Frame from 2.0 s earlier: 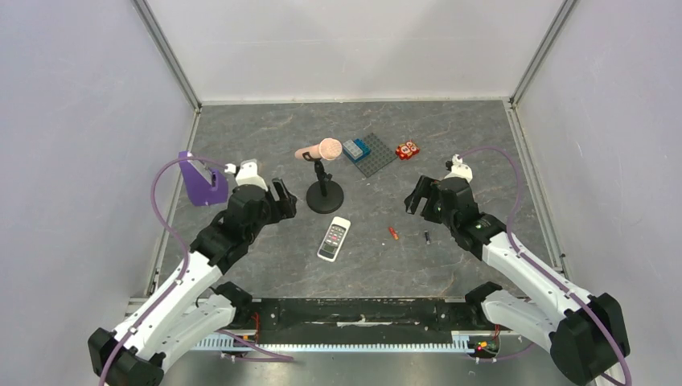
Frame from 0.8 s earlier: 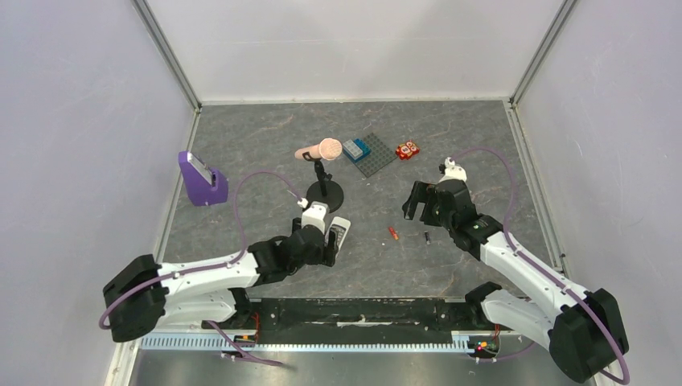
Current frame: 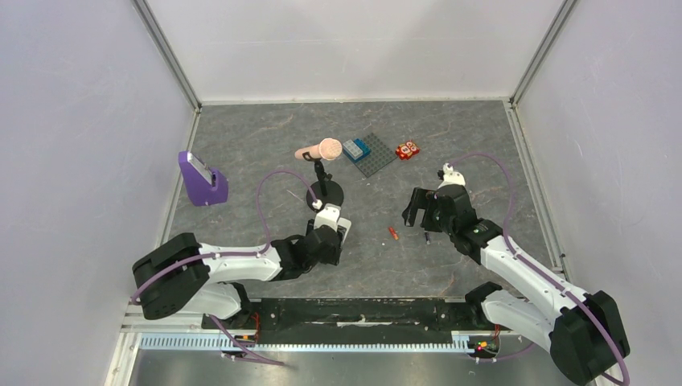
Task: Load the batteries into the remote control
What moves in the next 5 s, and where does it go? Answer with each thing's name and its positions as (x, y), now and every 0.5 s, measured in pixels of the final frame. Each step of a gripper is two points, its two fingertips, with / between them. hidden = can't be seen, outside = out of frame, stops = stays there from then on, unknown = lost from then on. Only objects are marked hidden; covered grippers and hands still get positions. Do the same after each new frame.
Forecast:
white remote control: (335, 239) (347, 227) (355, 223) (357, 221) (356, 222) (357, 226) (359, 226) (355, 220) (352, 225) (358, 235) (360, 234)
robot's left gripper: (324, 242)/(340, 247) (334, 233)/(348, 241) (342, 224)/(354, 237) (345, 220)/(356, 236) (343, 214)/(353, 236) (350, 220)/(355, 243) (350, 225)/(353, 235) (347, 221)/(349, 224) (342, 234)/(345, 236) (350, 241)/(351, 243) (353, 242)/(355, 245)
robot's right gripper: (404, 213)/(432, 216) (379, 217)/(401, 216) (365, 209)/(381, 210) (363, 213)/(367, 214) (362, 215)/(364, 218) (364, 219)/(366, 222) (366, 220)/(367, 224) (361, 208)/(370, 232) (372, 208)/(382, 213) (372, 226)/(373, 212) (375, 236)/(373, 234)

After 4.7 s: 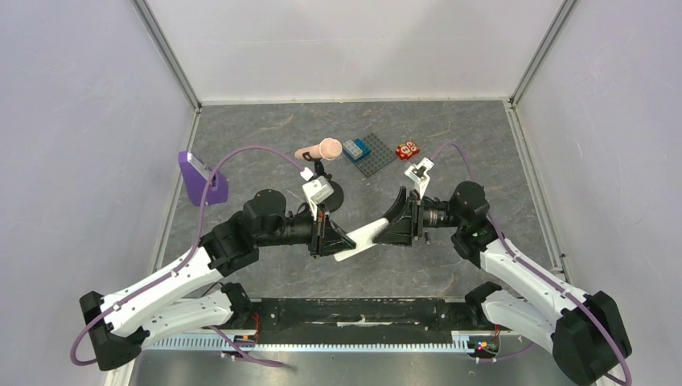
white remote control: (361, 239) (360, 229) (358, 219) (347, 209) (335, 204) (338, 210) (343, 215) (341, 215) (333, 213) (323, 212) (330, 215)
white battery cover: (382, 228) (381, 221) (381, 214) (369, 205) (354, 199) (357, 207) (362, 214) (359, 214) (357, 215) (366, 223) (373, 227)
robot's left gripper: (354, 241)/(355, 243) (350, 226)/(359, 239) (360, 213)/(364, 215) (352, 216)/(354, 217) (335, 204)/(337, 204) (337, 212)/(340, 212) (342, 215)/(345, 215) (338, 216)/(341, 216) (332, 213)/(336, 213) (323, 213)/(327, 213) (336, 219)/(339, 221)
robot's right gripper: (373, 239)/(371, 229) (377, 229)/(375, 227) (372, 210)/(371, 209) (365, 213)/(365, 212) (366, 213)/(366, 214) (364, 210)/(367, 209) (361, 210)/(365, 208) (361, 213)/(362, 213) (362, 213)/(362, 213) (371, 223)/(371, 223) (378, 223)/(389, 224)

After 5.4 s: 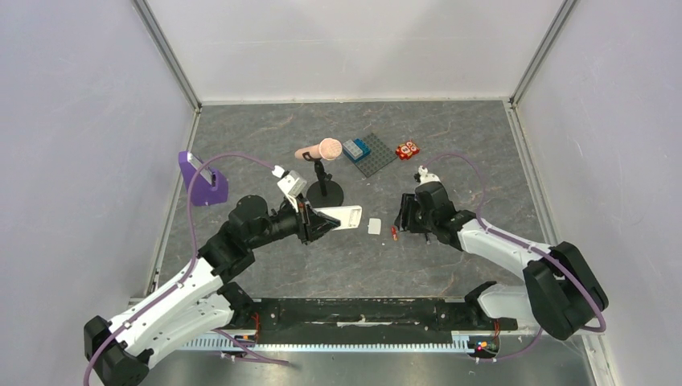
white remote control: (337, 218) (337, 217) (335, 216) (333, 215) (335, 210) (340, 204) (344, 199) (341, 201) (340, 205) stops
red-orange battery: (394, 232) (394, 232) (394, 232) (394, 232) (387, 212) (376, 200) (365, 194) (360, 194) (357, 196) stops
robot's left gripper: (337, 218)/(339, 220) (337, 218)/(339, 221) (335, 216)/(338, 219) (333, 214)/(335, 217) (334, 211)/(337, 212) (347, 207)/(348, 207) (347, 200)/(348, 200) (343, 201)/(344, 201) (342, 205)/(342, 205) stops
robot's right gripper: (396, 222)/(409, 222) (400, 228)/(410, 227) (391, 230)/(402, 228) (390, 228)/(393, 227) (385, 208)/(387, 208) (380, 178)/(381, 177) (363, 187)/(364, 187) (357, 186)/(358, 185) (356, 183)/(358, 182) (352, 189)/(353, 188) (354, 188)/(355, 187)

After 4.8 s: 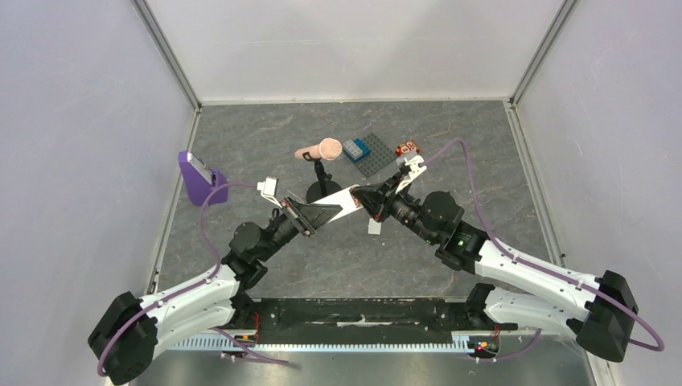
robot's right gripper: (354, 188)/(355, 188) (351, 189)/(352, 188) (350, 193)/(351, 191) (347, 193)/(350, 191) (344, 193)/(353, 187) (350, 184)/(374, 178) (346, 181)/(365, 185) (341, 182)/(355, 189) (343, 185)/(349, 189) (341, 183)/(345, 186) (343, 182)/(348, 183)

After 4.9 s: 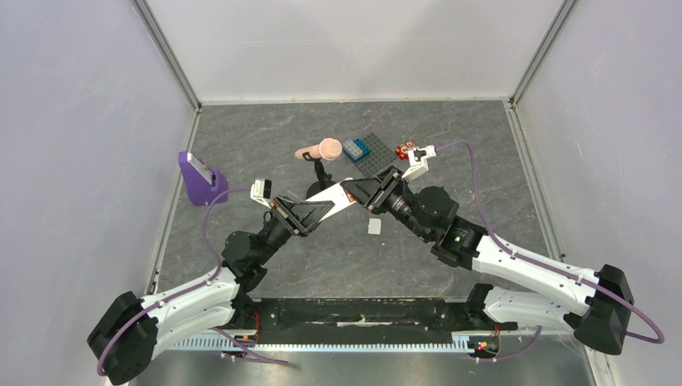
white remote control: (330, 202) (323, 199) (324, 203) (330, 210) (332, 213) (332, 212) (333, 212) (334, 215) (335, 226) (339, 230) (342, 230)
red-orange battery: (348, 193) (341, 188) (340, 194) (346, 204) (348, 207) (348, 206) (347, 206) (348, 209) (350, 223) (354, 227) (357, 227)
robot's left gripper: (333, 200)/(332, 200) (329, 199)/(327, 198) (324, 203)/(323, 202) (332, 212)/(331, 212) (333, 214)/(333, 214) (333, 213)/(333, 213) (333, 213)/(333, 213) (334, 215)/(334, 215) (336, 228)/(337, 227) (338, 233)/(340, 232) (343, 231)/(345, 230)
robot's right gripper: (343, 182)/(347, 183) (340, 182)/(354, 185) (358, 179)/(374, 178) (350, 196)/(365, 192) (348, 198)/(355, 195) (349, 197)/(351, 196) (347, 197)/(351, 196) (363, 190)/(382, 187) (418, 214)/(439, 217) (426, 233)/(439, 233) (428, 236)/(428, 236)

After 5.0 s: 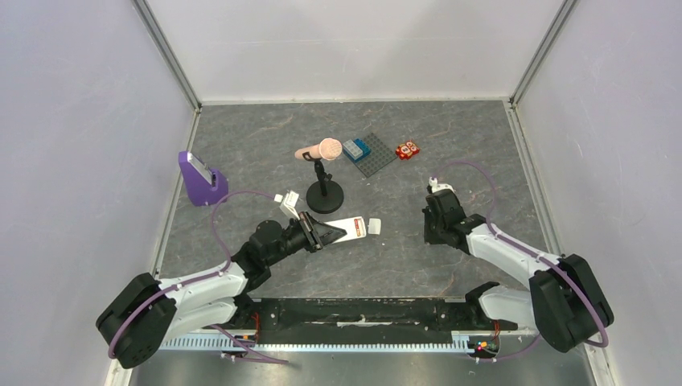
black battery: hidden (391, 213) (385, 232) (385, 216) (380, 227) (373, 229) (370, 228) stops
robot's right gripper: (427, 236)/(427, 236) (391, 213)/(391, 213) (385, 231)/(385, 231) (388, 210)/(389, 210) (379, 228)/(380, 228) (372, 228)/(373, 228) (368, 228)/(371, 227) (369, 227)/(371, 227) (370, 228)/(371, 228) (367, 228)/(371, 228) (367, 224)/(376, 225)

